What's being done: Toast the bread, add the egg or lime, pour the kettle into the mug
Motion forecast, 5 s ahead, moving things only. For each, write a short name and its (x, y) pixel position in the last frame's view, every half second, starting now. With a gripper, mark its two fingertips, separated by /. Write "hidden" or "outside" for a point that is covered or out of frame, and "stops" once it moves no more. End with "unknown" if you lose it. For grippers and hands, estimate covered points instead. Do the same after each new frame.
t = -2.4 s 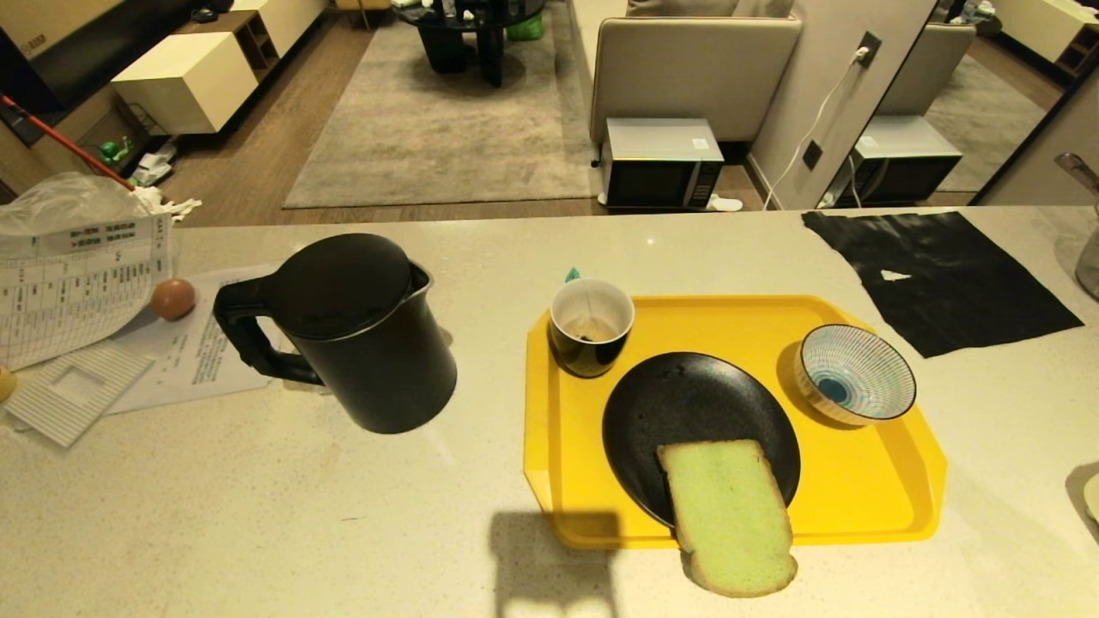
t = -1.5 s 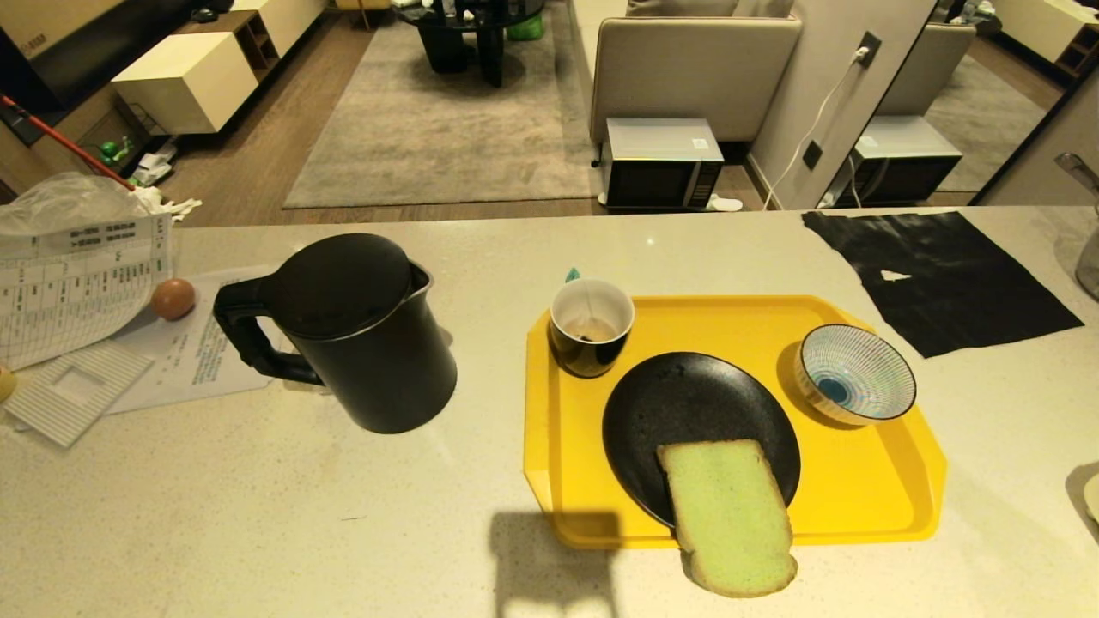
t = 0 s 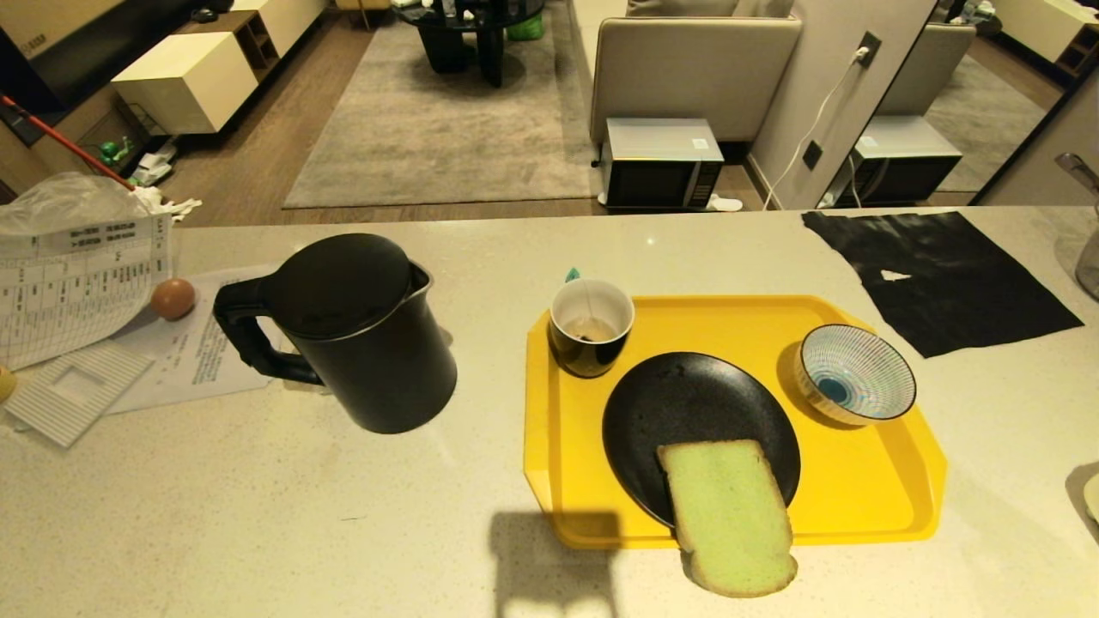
robot's right gripper: outside outside outside outside outside (859, 604)/(860, 603) outside outside (943, 599)/(944, 599) (896, 561)/(918, 559) (875, 533)/(930, 545)

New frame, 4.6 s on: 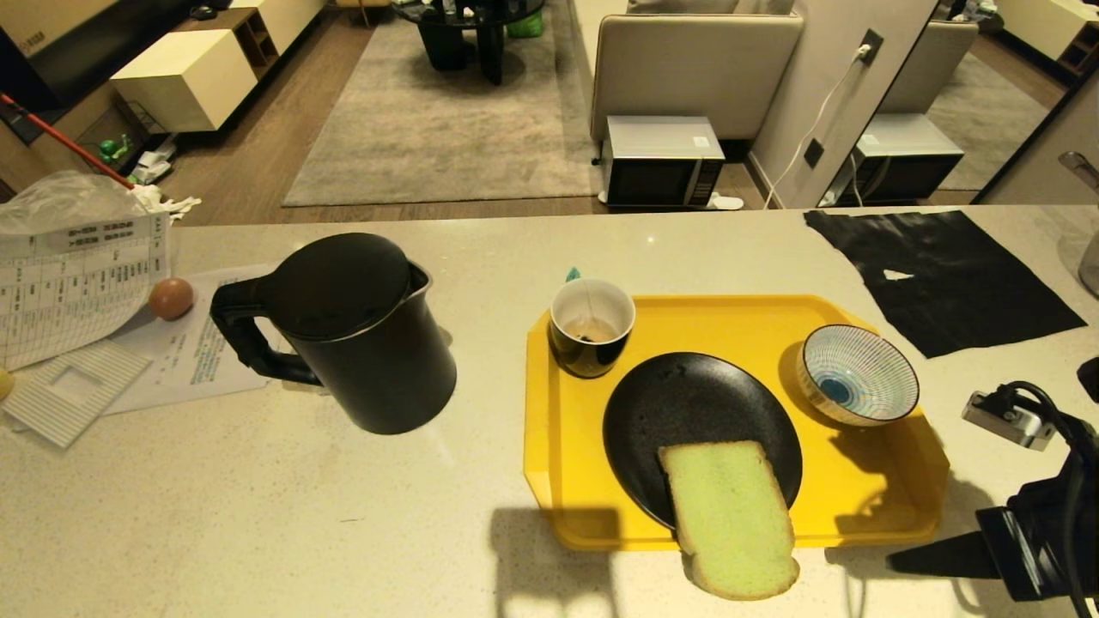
robot's right gripper: (891, 560)/(921, 558) (873, 526)/(932, 543) (857, 550)/(922, 572) (811, 566)/(868, 573) (781, 521)/(840, 531) (771, 516)/(831, 527) (776, 548)/(835, 556) (769, 575)/(826, 581) (748, 570)/(809, 585) (729, 556)/(791, 575) (723, 557)/(786, 577)

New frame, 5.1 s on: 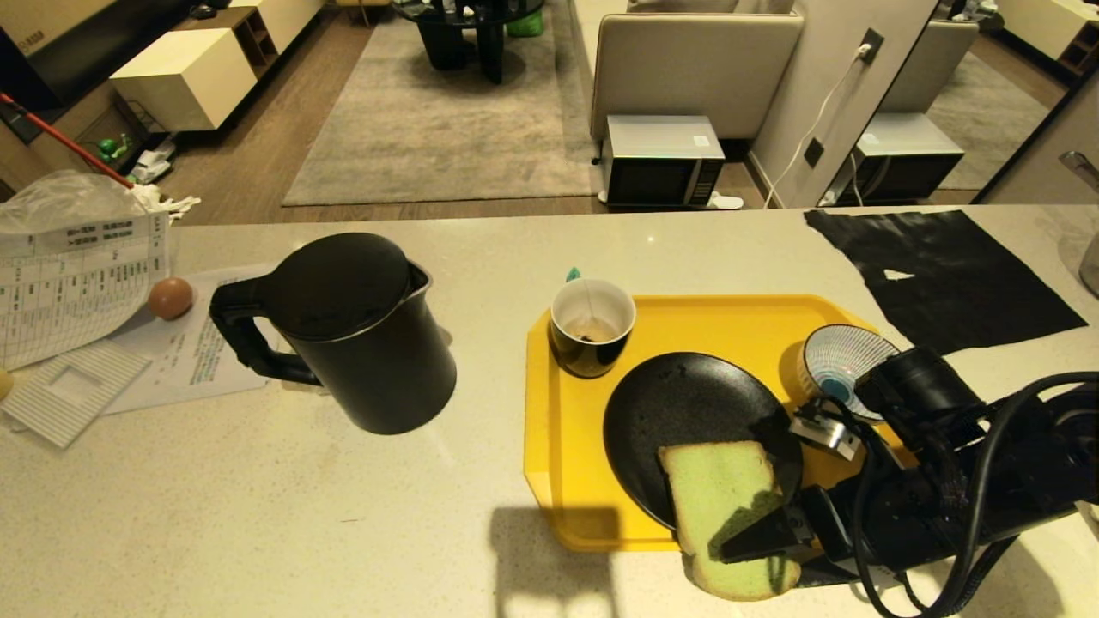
green slice of bread: (730, 517) (730, 517) (730, 517) (730, 517) (730, 517) (728, 513) (725, 508) (725, 501) (757, 465) (809, 385) (911, 282)
robot's right gripper: (723, 557)/(786, 578) (720, 558)/(784, 580) (717, 553)/(780, 575) (713, 544)/(776, 566) (711, 544)/(774, 567) (725, 550)/(760, 563) (741, 556)/(744, 557) (751, 546)/(753, 547) (770, 512)/(772, 514) (805, 432)/(807, 435) (889, 323)/(891, 326)

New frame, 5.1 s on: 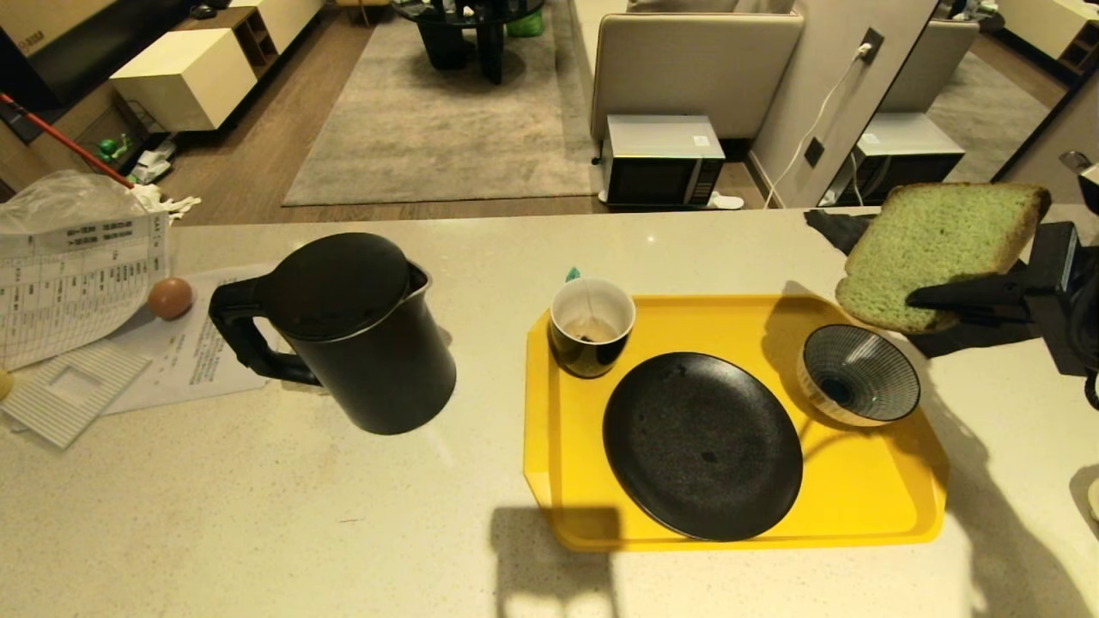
green slice of bread: (939, 254) (1010, 213) (1090, 185) hidden hidden hidden hidden hidden hidden hidden hidden
robot's right gripper: (910, 297)/(913, 300) (973, 262)/(977, 264) outside outside outside outside outside outside stops

